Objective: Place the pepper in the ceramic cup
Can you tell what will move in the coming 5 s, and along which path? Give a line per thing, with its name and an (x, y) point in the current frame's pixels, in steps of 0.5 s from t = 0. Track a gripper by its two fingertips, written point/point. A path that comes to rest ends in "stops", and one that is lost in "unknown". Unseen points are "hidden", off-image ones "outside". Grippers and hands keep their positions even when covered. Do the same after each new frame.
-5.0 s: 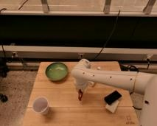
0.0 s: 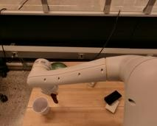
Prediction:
dark red pepper: (54, 98) (54, 99) (53, 99) (53, 100) (52, 100) (51, 101) (51, 102) (50, 102) (50, 103) (49, 103) (48, 104)
robot's right gripper: (55, 96)/(53, 96) (54, 97)/(52, 97) (53, 98)/(52, 98) (52, 99)/(51, 99) (51, 99)/(50, 100) (51, 100)/(49, 100) (50, 101)/(49, 101) (49, 101)/(48, 102) (49, 102)/(47, 102) (48, 102)/(47, 103) (47, 102)/(46, 103)

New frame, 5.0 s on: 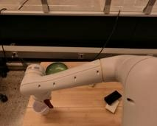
robot's right gripper: (47, 102)/(46, 103) (47, 102)/(45, 103) (46, 102)/(45, 103) (46, 103)/(44, 103) (45, 103)/(44, 103) (45, 103)/(44, 104) (44, 103)/(43, 104) stops

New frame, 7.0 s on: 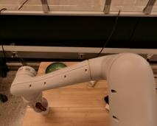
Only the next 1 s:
robot's right gripper: (45, 102)/(30, 114) (47, 99)/(28, 114) (49, 98)/(29, 113)

